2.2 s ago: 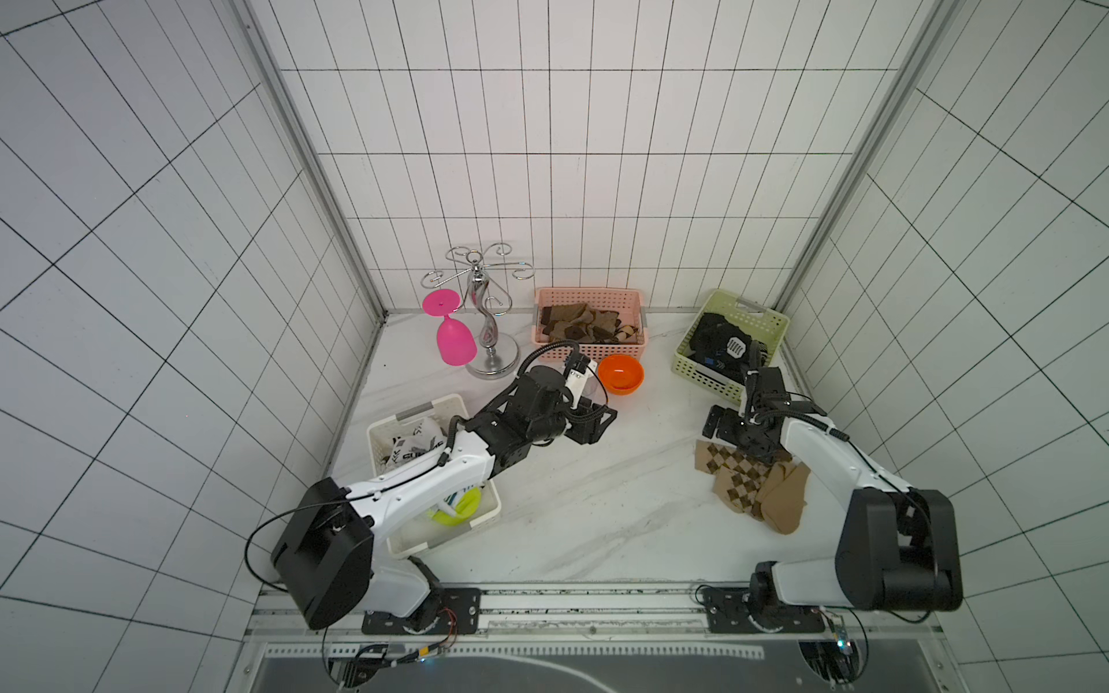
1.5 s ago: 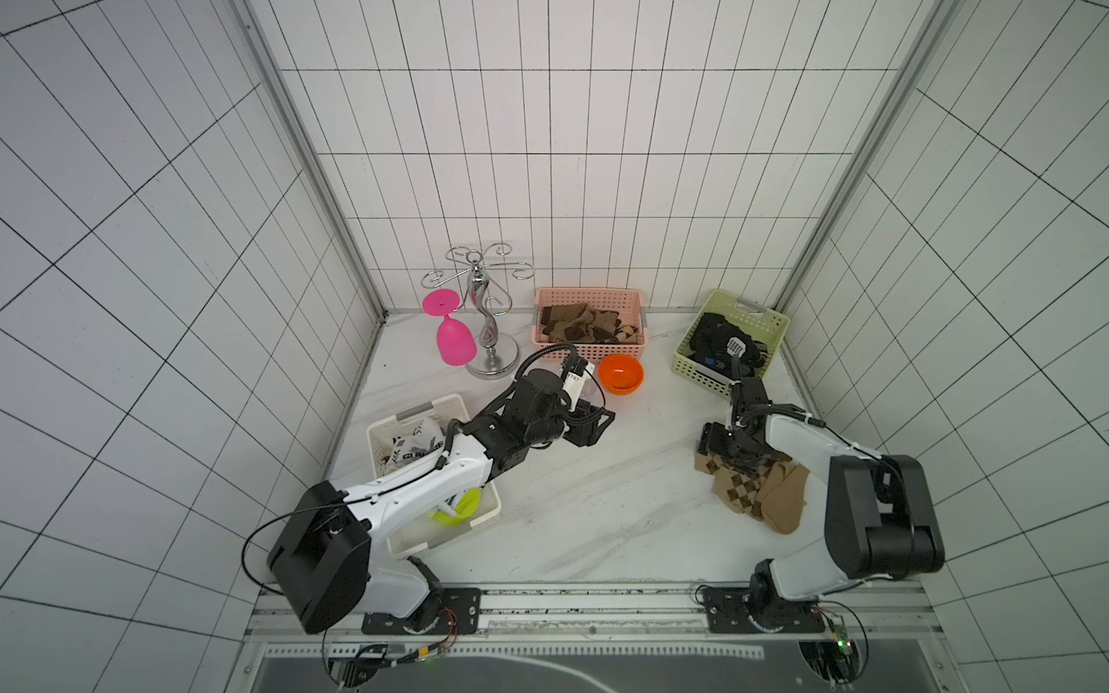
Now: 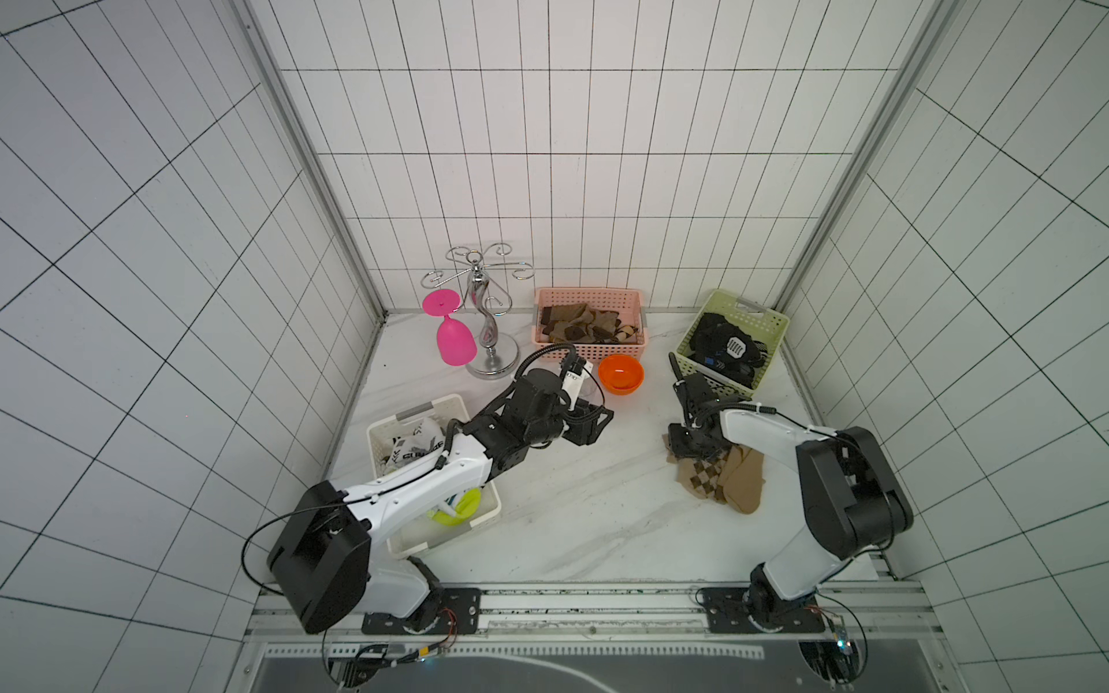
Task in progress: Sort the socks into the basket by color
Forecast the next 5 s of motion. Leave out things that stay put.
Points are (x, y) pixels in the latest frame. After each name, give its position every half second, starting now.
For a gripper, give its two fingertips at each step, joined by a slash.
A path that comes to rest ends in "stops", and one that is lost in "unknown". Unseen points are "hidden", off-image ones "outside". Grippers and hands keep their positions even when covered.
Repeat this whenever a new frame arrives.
brown argyle sock: (700, 468) (692, 463) (663, 448) (644, 445) (641, 454) (638, 457) (639, 457) (640, 456) (641, 451) (642, 438) (642, 429)
plain tan sock: (743, 478) (729, 474) (691, 469) (677, 474) (679, 483) (679, 483) (679, 483) (679, 482) (678, 480) stops
brown and cream striped sock: hidden hidden (704, 442) (688, 444) (693, 447) (693, 446) (692, 445) (690, 443) (689, 439) (686, 431) (684, 424)
brown argyle sock: (707, 478) (692, 473) (656, 462) (639, 458) stops
left gripper: (613, 412)/(600, 431) (613, 412)/(600, 431) (615, 411)/(601, 432) (621, 414)/(605, 435) (622, 415)/(607, 436) (622, 416)/(606, 437) (620, 417)/(605, 437) (619, 417)/(604, 438) (623, 421)/(607, 441) (634, 430)/(617, 449) (642, 434)/(626, 454)
right gripper: (674, 450)/(676, 444) (672, 444)/(674, 437) (670, 424)/(672, 418) (663, 430)/(665, 423) (658, 440)/(662, 429) (651, 442)/(656, 427) (649, 442)/(653, 430) (647, 442)/(650, 433) (646, 435)/(648, 429) (645, 420)/(647, 413) (642, 407)/(644, 400)

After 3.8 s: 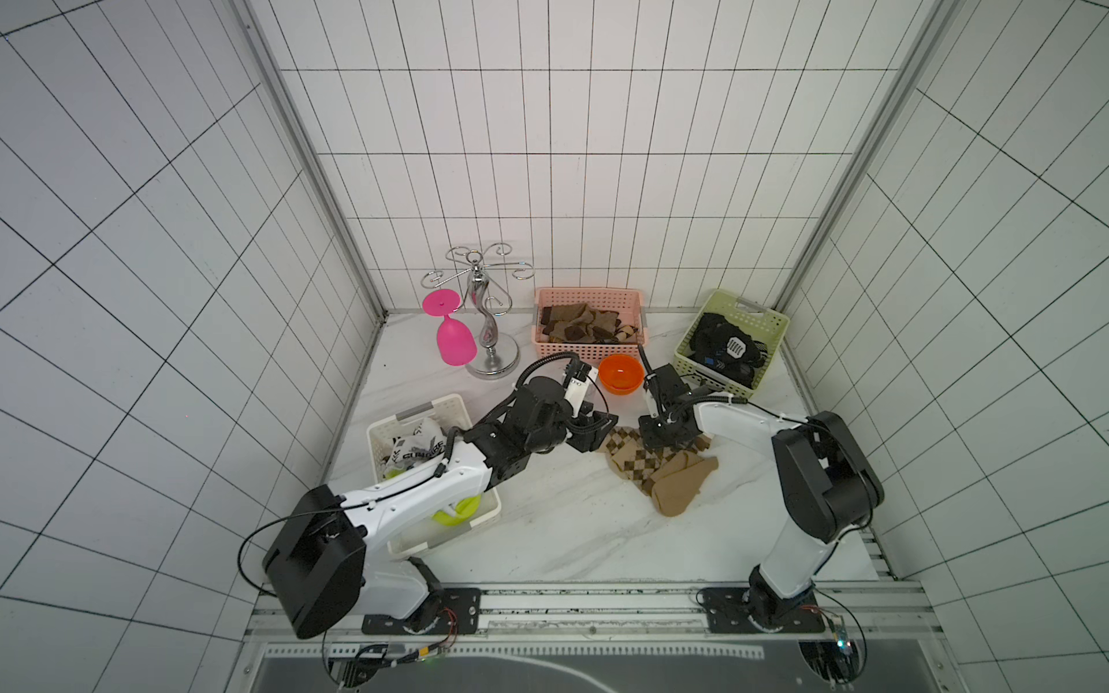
brown argyle sock: (641, 456) (642, 443) (643, 430) (641, 431) (640, 434) (627, 403) (612, 364) (596, 324) (589, 321) stops
brown and cream striped sock: (690, 442) (687, 434) (685, 426) (684, 423) stops
left gripper: (619, 418)/(603, 438) (630, 426)/(613, 446) (641, 435)/(624, 454) (639, 428)/(629, 450) (635, 428)/(630, 437) (624, 396)/(621, 403) (611, 357)/(608, 362) (598, 317)/(596, 322) (589, 312)/(587, 317) (586, 321)/(584, 326) (596, 312)/(591, 321)
right gripper: (646, 442)/(648, 435) (646, 426)/(647, 419) (645, 410)/(646, 403) (634, 405)/(636, 400) (633, 407)/(635, 400) (640, 399)/(639, 389) (649, 389)/(644, 375) (659, 379)/(650, 360) stops

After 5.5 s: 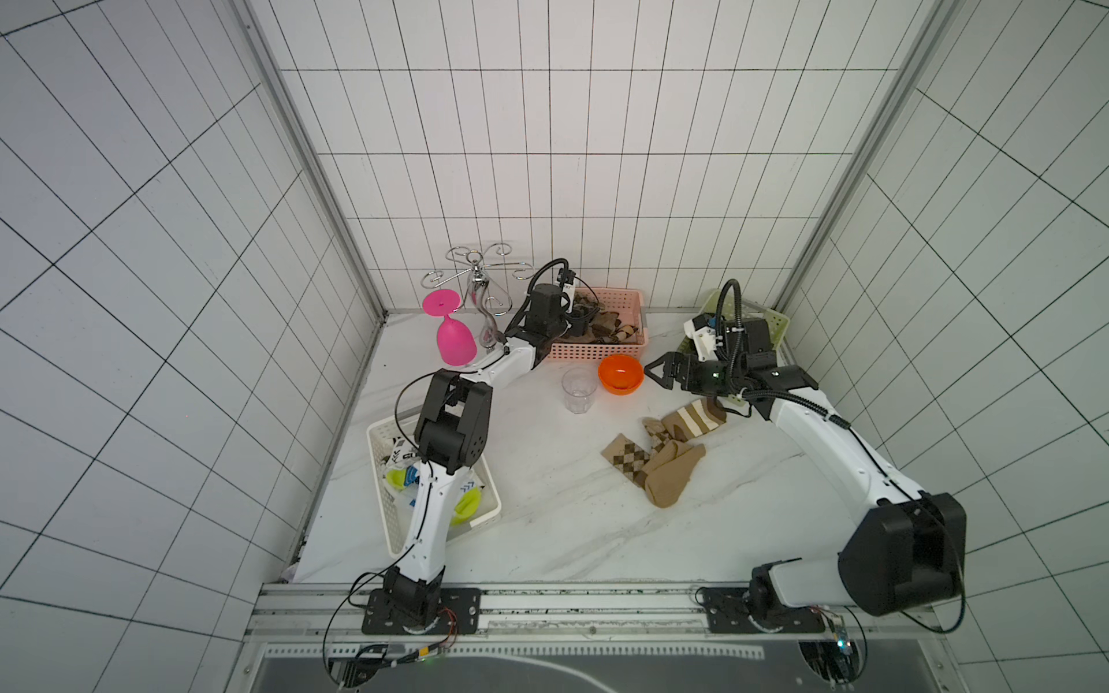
plain tan sock: (672, 475) (672, 475) (672, 475) (668, 474) (665, 471) (672, 457) (667, 402) (645, 326) (619, 319) (617, 329) (622, 328)
left gripper: (600, 305)/(591, 322) (596, 330)/(586, 348) (595, 356)/(583, 379) (591, 364)/(579, 387) (594, 366)/(582, 389) (596, 370)/(582, 393) (591, 372)/(577, 396) (580, 376)/(567, 402) (572, 388)/(560, 412) stops
right gripper: (655, 381)/(645, 366) (660, 411)/(662, 393) (668, 441)/(676, 420) (672, 461)/(680, 440) (685, 457)/(687, 449) (692, 444)/(694, 437) (680, 390)/(682, 383) (655, 317)/(657, 310) (624, 314)/(626, 307) (624, 329)/(626, 322) (616, 328)/(618, 315)

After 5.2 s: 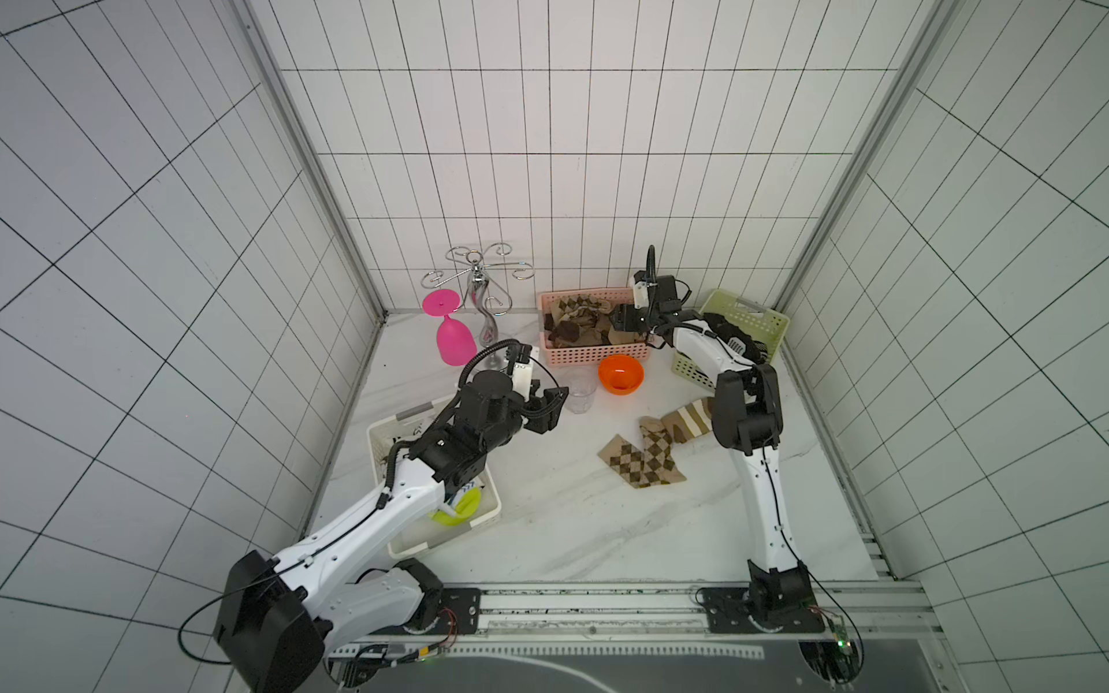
brown and cream striped sock: (691, 419) (691, 419) (691, 419) (691, 419) (691, 421) (692, 423) (685, 412) (662, 367) (626, 331) (609, 328) (607, 326)
left gripper: (568, 388)/(556, 412) (570, 388)/(558, 412) (585, 402)/(572, 424) (598, 413)/(584, 436) (601, 416)/(587, 438) (600, 415)/(586, 437) (600, 413)/(586, 435) (594, 406)/(580, 430) (581, 398)/(568, 422) (572, 395)/(559, 420) (571, 395)/(559, 419)
right gripper: (613, 327)/(615, 312) (619, 300)/(619, 284) (645, 355)/(649, 335) (658, 405)/(664, 385) (668, 424)/(673, 409) (679, 429)/(680, 421) (673, 415)/(674, 408) (652, 370)/(654, 363) (619, 334)/(620, 327) (601, 335)/(602, 328) (591, 337)/(593, 322)

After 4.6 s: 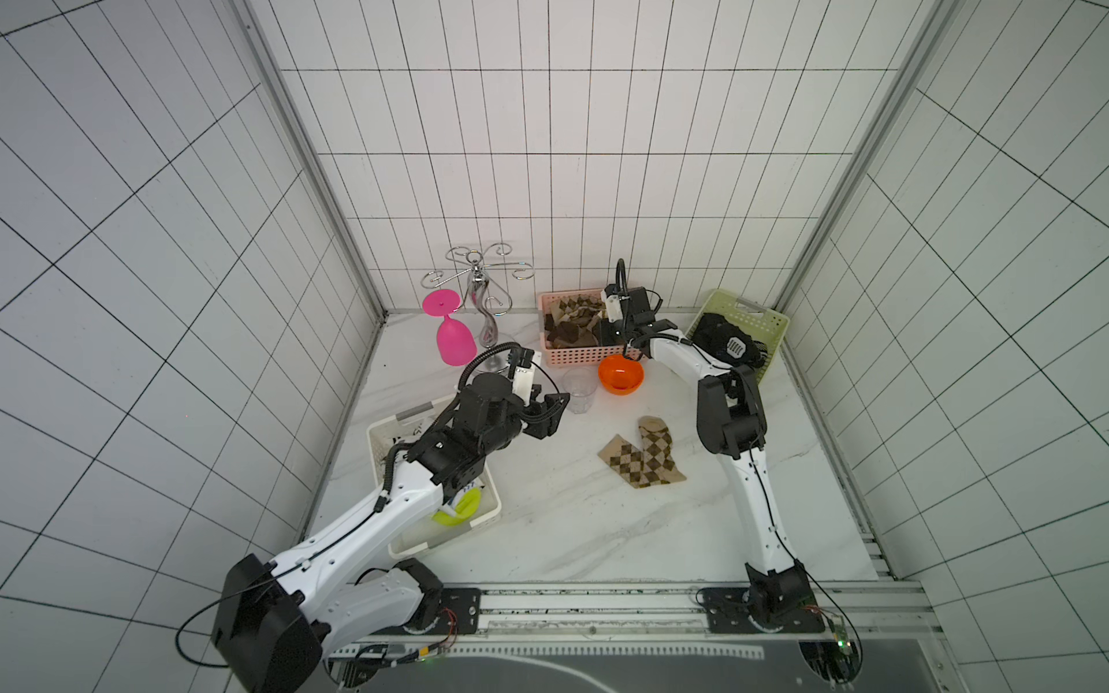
brown argyle sock: (643, 456) (643, 456) (643, 456) (643, 456) (643, 456) (643, 459) (636, 467) (629, 480) stops
right gripper: (598, 336)/(600, 329) (589, 338)/(591, 321) (593, 308)/(591, 293) (609, 363)/(611, 346) (633, 423)/(637, 403) (642, 442)/(644, 427) (631, 455)/(630, 443) (619, 472)/(615, 457) (613, 488)/(604, 469) (614, 491)/(605, 477) (620, 483)/(614, 476)

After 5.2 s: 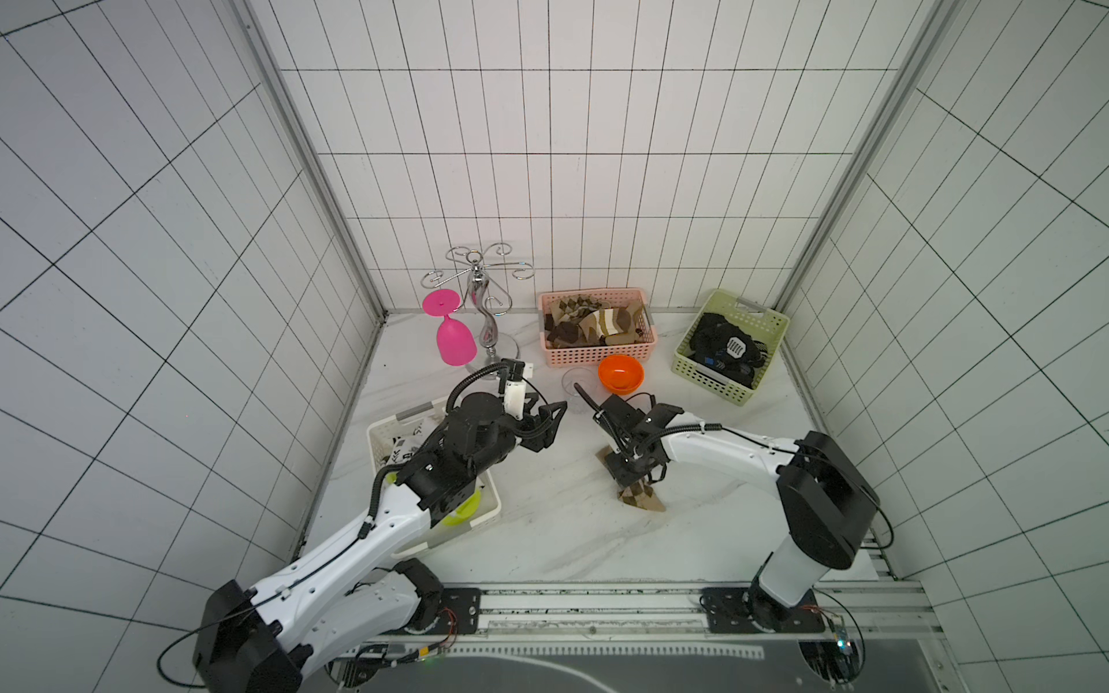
brown argyle sock: (631, 482) (624, 369) (616, 322) (613, 312) (614, 319) stops
left gripper: (567, 402)/(554, 430) (561, 400)/(549, 428) (558, 400)/(547, 428) (559, 398)/(548, 425) (562, 396)/(550, 422) (563, 393)/(551, 419) (554, 384)/(545, 410) (531, 368)/(526, 392) (500, 371)/(501, 393) (475, 386)/(482, 405) (472, 393)/(479, 412)
right gripper: (620, 480)/(615, 473) (617, 371)/(613, 364) (612, 327)/(611, 321) (610, 319)/(610, 313) (609, 329)/(608, 317) (609, 324)/(606, 307) (624, 320)/(623, 302) (660, 351)/(661, 330) (703, 387)/(709, 365) (720, 415)/(729, 394) (718, 419)/(728, 398)

